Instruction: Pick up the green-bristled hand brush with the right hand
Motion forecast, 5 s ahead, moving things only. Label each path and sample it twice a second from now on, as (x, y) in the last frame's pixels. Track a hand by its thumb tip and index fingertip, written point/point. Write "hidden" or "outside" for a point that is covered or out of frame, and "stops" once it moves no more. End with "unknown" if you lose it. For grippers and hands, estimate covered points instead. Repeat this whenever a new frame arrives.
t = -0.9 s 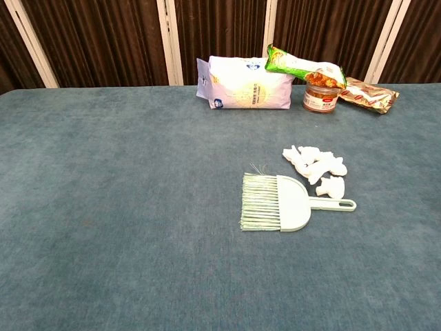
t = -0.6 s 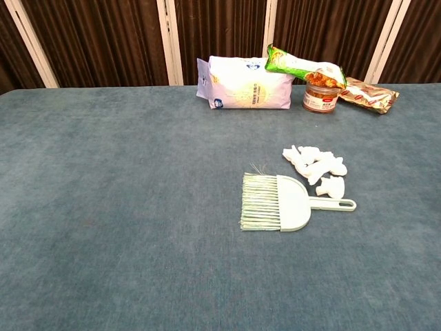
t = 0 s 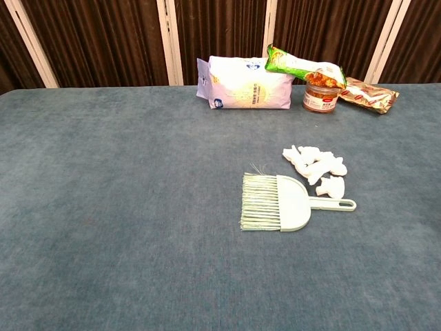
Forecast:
green-bristled hand brush: (286, 203) (286, 203) (286, 203) (286, 203) (286, 203) (286, 203) (291, 203) (295, 192) (289, 170) (291, 162) (322, 154)
right robot hand: outside (417, 176)/(391, 134) (343, 209)/(320, 170) (324, 214)/(310, 185) (327, 217)/(314, 193) (327, 221)/(316, 197) (330, 216)/(325, 197) (334, 200)/(331, 183) (330, 173)/(326, 156) (330, 160)/(325, 145) (358, 146)/(351, 134)

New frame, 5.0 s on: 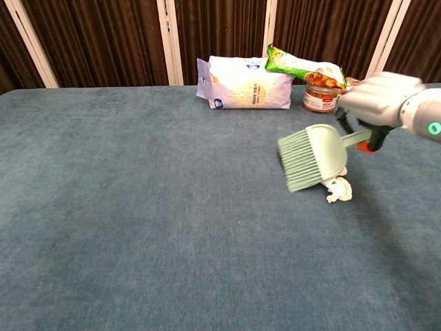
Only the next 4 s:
green-bristled hand brush: (322, 154) (386, 122) (338, 128) (333, 175) (366, 151) (398, 96) (400, 75) (363, 147) (340, 190)
large twisted white tissue: (319, 163) (358, 151) (356, 154) (353, 154) (355, 153) (367, 141) (363, 144) stops
small crumpled white tissue: (340, 190) (360, 190) (356, 190) (356, 190) (373, 178) (413, 160) (406, 162) stops
right robot hand: (358, 146)/(351, 134) (427, 106)/(420, 94) (381, 109)/(371, 96) (375, 152)/(363, 141) (407, 129)/(396, 118) (438, 76)/(427, 64) (440, 61)/(440, 43) (407, 137)/(402, 119) (386, 182)/(378, 165)

